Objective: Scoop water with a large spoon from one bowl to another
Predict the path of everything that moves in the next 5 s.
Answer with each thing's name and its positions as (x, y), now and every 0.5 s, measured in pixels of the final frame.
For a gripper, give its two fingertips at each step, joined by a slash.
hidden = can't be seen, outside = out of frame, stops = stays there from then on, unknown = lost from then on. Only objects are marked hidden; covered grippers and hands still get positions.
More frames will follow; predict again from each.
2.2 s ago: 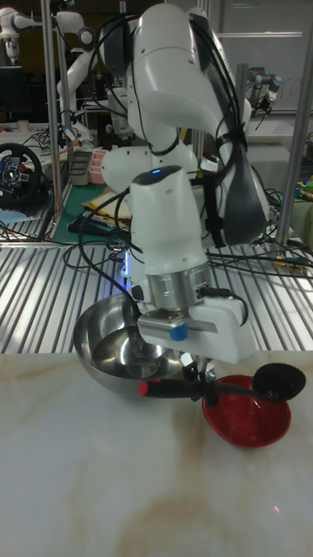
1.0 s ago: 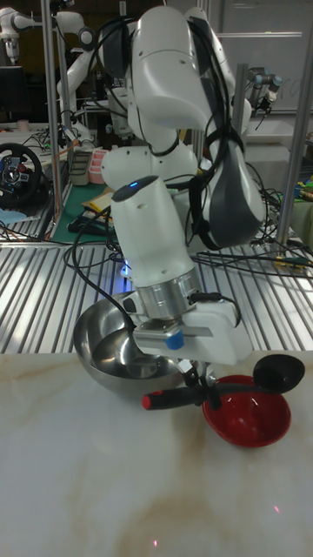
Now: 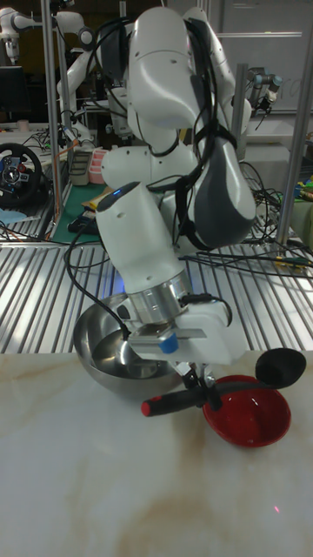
black ladle with red-tipped handle: (225, 386) (223, 389) (219, 392) (219, 392) (219, 392) (219, 391) (220, 390) (221, 388) (220, 388) (218, 389) (216, 390)
robot gripper: (201, 405)/(218, 409) (199, 409)/(215, 412) (196, 413)/(213, 417) (197, 414)/(213, 417) (198, 416)/(214, 418) (199, 416)/(214, 417) (200, 416)/(215, 416) (202, 415)/(216, 416) (201, 414)/(216, 415) (197, 413)/(213, 416) (194, 412)/(210, 417)

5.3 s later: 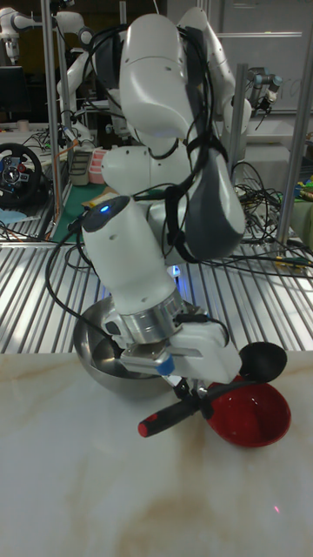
black ladle with red-tipped handle: (214, 391) (211, 386) (209, 382) (207, 373) (198, 361) (177, 350) (156, 339) (142, 333) (137, 336) (134, 339) (135, 343)
robot gripper: (192, 411)/(209, 417) (188, 405)/(206, 412) (185, 399)/(202, 407) (183, 390)/(201, 398) (175, 379)/(192, 387) (155, 369)/(173, 376) (136, 358)/(153, 365) (122, 353)/(140, 358) (116, 355)/(134, 359) (113, 357)/(131, 360) (114, 360)/(131, 364)

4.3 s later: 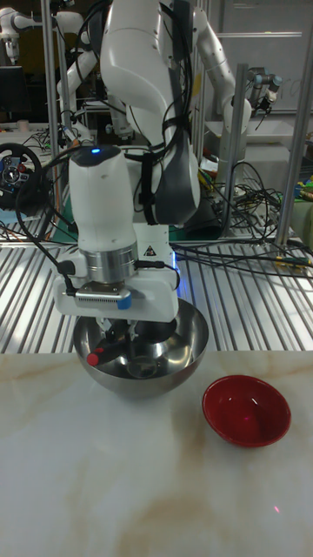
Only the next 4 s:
black ladle with red-tipped handle: (134, 338) (134, 341) (135, 344) (135, 345) (135, 348) (135, 351) stops
robot gripper: (113, 356)/(131, 359) (114, 359)/(131, 362) (114, 361)/(132, 364) (110, 361)/(136, 365) (103, 360)/(143, 366) (97, 360)/(150, 367) (100, 352)/(155, 360) (106, 343)/(160, 350) (112, 334)/(165, 340)

